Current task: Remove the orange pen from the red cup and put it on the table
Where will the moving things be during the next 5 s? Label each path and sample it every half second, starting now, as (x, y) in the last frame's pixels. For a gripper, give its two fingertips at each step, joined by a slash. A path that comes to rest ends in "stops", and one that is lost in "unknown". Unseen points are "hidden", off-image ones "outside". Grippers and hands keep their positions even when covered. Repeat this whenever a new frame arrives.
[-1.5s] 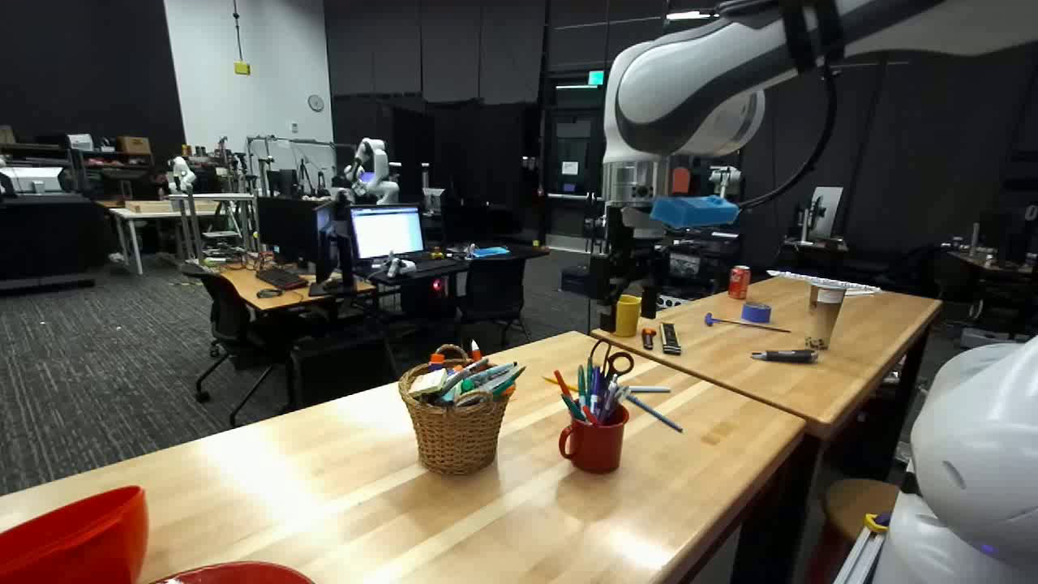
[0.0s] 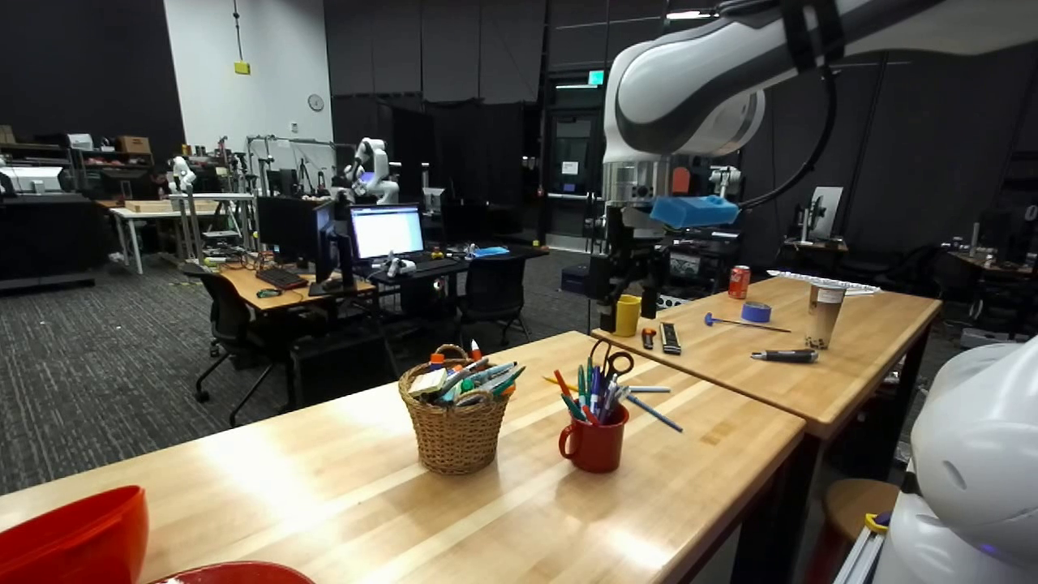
orange pen: (592, 420) (592, 420) (592, 420) (592, 420) (592, 420) (592, 420) (593, 421) (594, 423) (594, 425) (594, 427) (607, 401)
gripper: (646, 320)/(609, 333) (637, 336)/(599, 355) (634, 378)/(595, 408) (626, 381)/(589, 416) (629, 388)/(592, 426) (618, 399)/(593, 425) (607, 415)/(604, 419) (608, 414)/(597, 426) (600, 404)/(570, 434) (601, 414)/(589, 424) (587, 395)/(583, 399)

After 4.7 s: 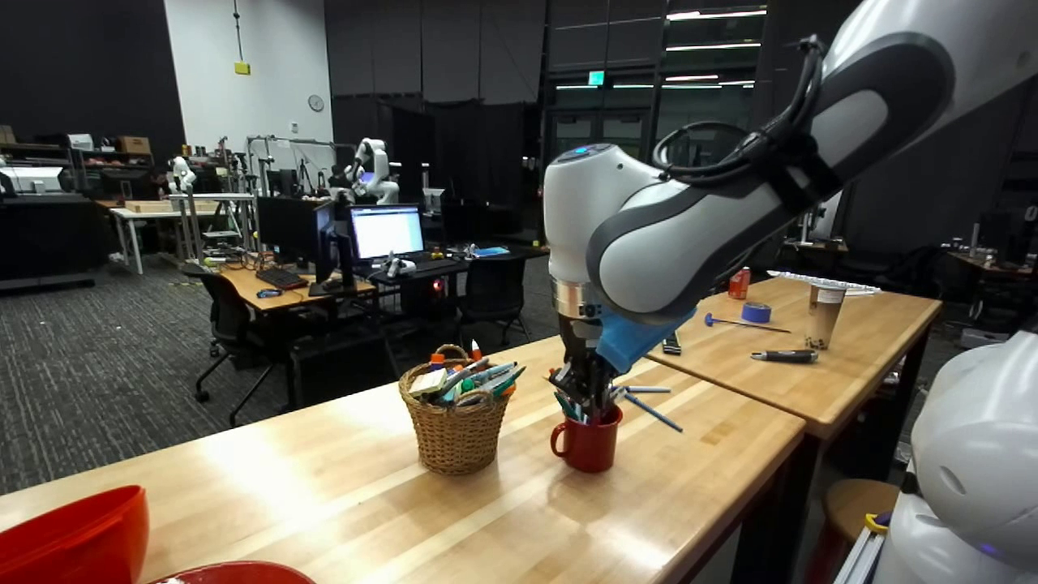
orange pen: (594, 428) (619, 378) (645, 328) (660, 321) (668, 324) (648, 343) (645, 354) (650, 370) (656, 386) (648, 407) (634, 423)
gripper: (596, 408)/(589, 414) (585, 376)/(580, 380) (638, 301)/(633, 304) (673, 281)/(667, 284) (667, 290)/(662, 294) (639, 310)/(634, 313) (637, 323)/(632, 326) (640, 343)/(636, 346) (646, 360)/(641, 363) (641, 361)/(632, 368) (634, 330)/(604, 347)

